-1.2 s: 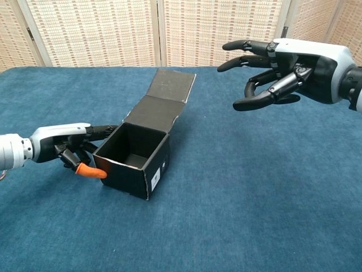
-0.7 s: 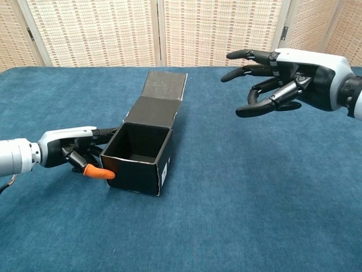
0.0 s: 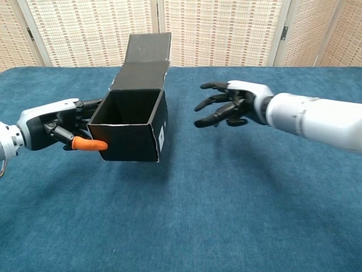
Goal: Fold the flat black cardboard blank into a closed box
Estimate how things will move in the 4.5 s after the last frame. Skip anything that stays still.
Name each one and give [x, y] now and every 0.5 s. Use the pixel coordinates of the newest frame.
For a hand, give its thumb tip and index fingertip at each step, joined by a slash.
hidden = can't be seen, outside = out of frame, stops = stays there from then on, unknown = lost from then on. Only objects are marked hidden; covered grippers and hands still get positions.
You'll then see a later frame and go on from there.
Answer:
black cardboard box: [135, 105] [139, 112] [132, 132] [123, 154] [124, 156] [127, 159] [129, 153] [129, 154] [131, 157] [131, 157]
left robot hand: [107, 146]/[109, 102] [108, 154]/[113, 103] [109, 165]/[114, 117] [102, 175]/[110, 127] [100, 182]/[109, 128] [74, 176]/[94, 121] [54, 158]/[75, 103] [42, 152]/[63, 95] [16, 138]/[33, 78] outside
right robot hand: [195, 124]/[201, 87] [154, 84]/[156, 56] [122, 82]/[133, 46] [131, 141]/[120, 89] [133, 152]/[116, 96] [137, 165]/[116, 111] [142, 167]/[120, 131] [149, 153]/[134, 132] [217, 108]/[200, 87] [352, 117]/[324, 70]

